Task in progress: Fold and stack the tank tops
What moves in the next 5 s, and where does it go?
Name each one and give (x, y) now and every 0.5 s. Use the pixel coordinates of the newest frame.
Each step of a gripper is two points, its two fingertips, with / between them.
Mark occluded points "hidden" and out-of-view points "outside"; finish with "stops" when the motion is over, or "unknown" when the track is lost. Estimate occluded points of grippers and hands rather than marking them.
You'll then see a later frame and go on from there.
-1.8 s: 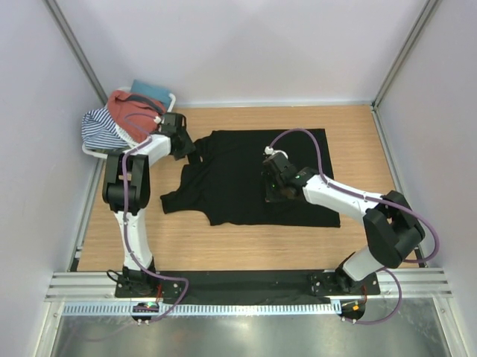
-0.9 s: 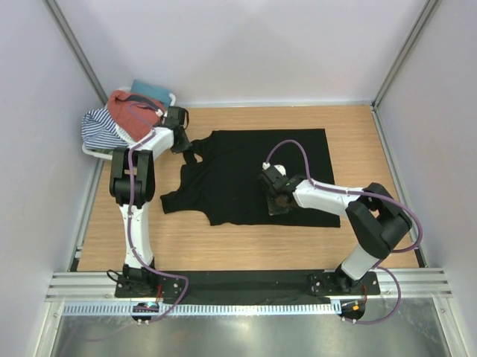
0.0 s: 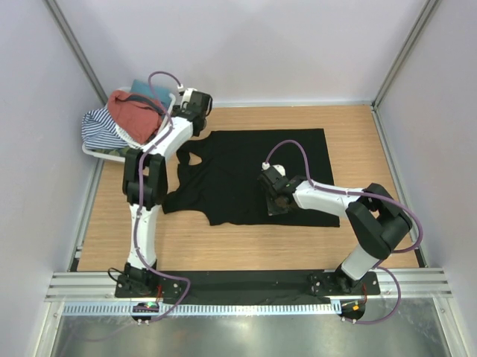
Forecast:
robot's left gripper: (176, 130)/(187, 130) (184, 157)/(195, 155) (181, 161)/(184, 161) (175, 155)/(175, 155) (159, 146)/(164, 146) (160, 139)/(178, 136) (181, 162)/(201, 159) (191, 215)/(210, 213) (202, 226)/(221, 225) (204, 226)/(222, 224) (206, 226)/(222, 225)
robot's right gripper: (274, 212)/(274, 212) (273, 212)/(273, 212) (273, 212)/(273, 212) (273, 212)/(273, 212) (272, 212)/(272, 212) (272, 214)/(272, 214) (275, 194)/(279, 193) (317, 201)/(328, 205) (334, 218)/(342, 225) (332, 222)/(337, 227) (334, 222)/(335, 222)

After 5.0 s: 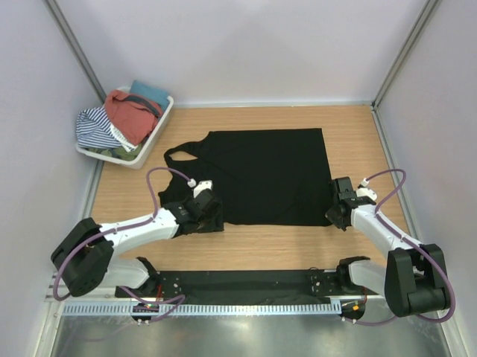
black tank top: (253, 178) (253, 178) (253, 177) (253, 170) (252, 167) (251, 165) stops
robot's left gripper: (206, 226)/(222, 225) (214, 221)/(221, 221) (215, 220)/(215, 220) (210, 208)/(210, 208) (212, 190)/(212, 190) (210, 180)/(211, 180) (209, 177)/(209, 177) (204, 166)/(213, 164) (195, 166)/(209, 164) (194, 190)/(211, 186) (196, 193)/(212, 190)
robot's right gripper: (334, 222)/(335, 222) (334, 221)/(334, 221) (337, 214)/(337, 215) (337, 196)/(337, 196) (336, 179)/(336, 179) (334, 167)/(334, 167) (330, 162)/(331, 162) (325, 152)/(333, 158) (336, 155)/(345, 163) (327, 177)/(335, 185) (328, 182)/(331, 185)

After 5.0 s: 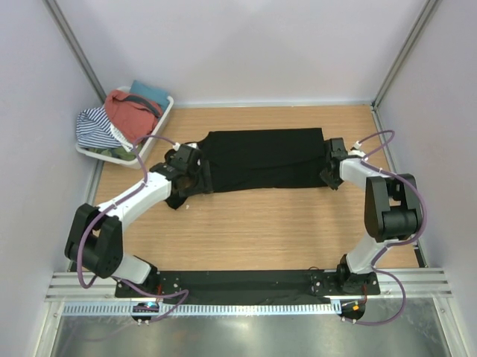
black tank top: (250, 162) (258, 167) (261, 169) (261, 169) (261, 169) (262, 169) (262, 172) (259, 180) (256, 187) stops
robot's left gripper: (196, 193)/(212, 190) (193, 200)/(210, 197) (174, 205)/(187, 200) (167, 206)/(175, 202) (175, 201)/(175, 200) (165, 184)/(165, 184) (162, 179)/(162, 179) (148, 191)/(148, 191) (145, 200)/(154, 193) (169, 174)/(190, 162) (207, 145)/(224, 138)
robot's right gripper: (328, 182)/(331, 185) (339, 194)/(339, 194) (341, 200)/(341, 200) (340, 200)/(340, 200) (341, 200)/(341, 200) (341, 201)/(341, 201) (341, 203)/(341, 203) (339, 212)/(339, 212) (338, 217)/(345, 224) (339, 188)/(348, 195) (334, 156)/(342, 162)

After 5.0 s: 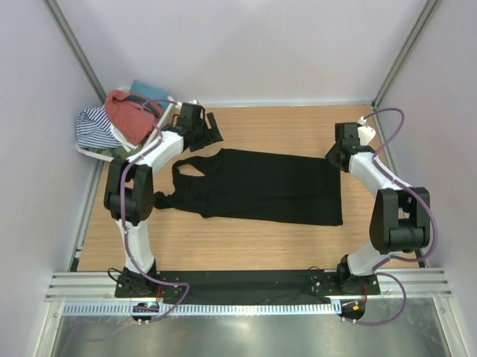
black tank top: (256, 187) (256, 187) (256, 187) (256, 187) (256, 187) (256, 186) (255, 191) (255, 195) (252, 197) stops
robot's left gripper: (205, 146)/(222, 139) (216, 148)/(229, 143) (227, 148)/(231, 147) (228, 150)/(228, 150) (226, 148)/(226, 148) (224, 143)/(224, 143) (218, 157)/(218, 157) (216, 171)/(216, 171) (208, 175)/(208, 175) (208, 195)/(208, 195) (199, 199)/(209, 197)
robot's right gripper: (333, 159)/(342, 164) (336, 157)/(342, 162) (336, 159)/(342, 163) (337, 158)/(339, 159) (339, 157)/(339, 157) (339, 153)/(339, 153) (341, 165)/(341, 165) (342, 174)/(342, 174) (342, 184)/(342, 184) (340, 196)/(340, 196) (337, 197)/(342, 202)

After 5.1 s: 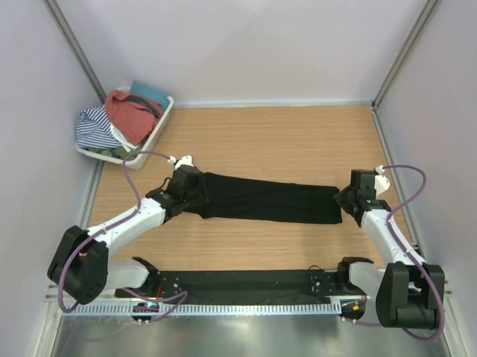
black tank top: (252, 199) (252, 199) (252, 199) (252, 199) (252, 199) (252, 199) (252, 199) (253, 199) (257, 190) (248, 187) (239, 185)
robot's left gripper: (198, 198)/(209, 195) (204, 189)/(219, 186) (206, 193)/(221, 190) (205, 193)/(221, 191) (206, 194)/(219, 192) (201, 195)/(215, 193) (181, 192)/(197, 184) (172, 205)/(189, 194) (189, 169)/(199, 161) (223, 128)/(223, 128) (237, 124)/(242, 119)
robot's right gripper: (338, 197)/(341, 201) (332, 196)/(337, 201) (330, 199)/(336, 205) (328, 205)/(335, 212) (335, 209)/(335, 209) (334, 213)/(341, 222) (334, 194)/(346, 206) (332, 197)/(341, 206) (332, 207)/(333, 208) (290, 229)/(291, 229) (239, 247)/(256, 249)

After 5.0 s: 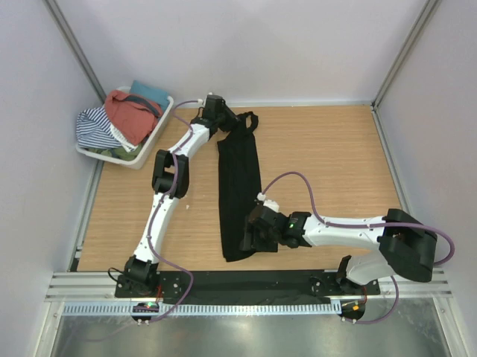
robot's left gripper: (237, 124)/(241, 121) (219, 124)/(232, 111) (203, 140)/(220, 128) (207, 205)/(226, 197) (206, 232)/(224, 225) (225, 236)/(238, 232) (235, 238)/(237, 237) (226, 243)/(230, 242) (219, 246)/(229, 244) (220, 250)/(227, 248) (224, 254)/(230, 252)
robot's right gripper: (241, 247)/(257, 249) (246, 211)/(263, 212) (264, 181)/(275, 183) (254, 152)/(264, 156) (251, 134)/(259, 138) (249, 128)/(250, 128) (250, 119)/(257, 123) (263, 136)/(275, 140) (263, 219)/(273, 220) (261, 244)/(269, 244) (270, 255)/(270, 255)

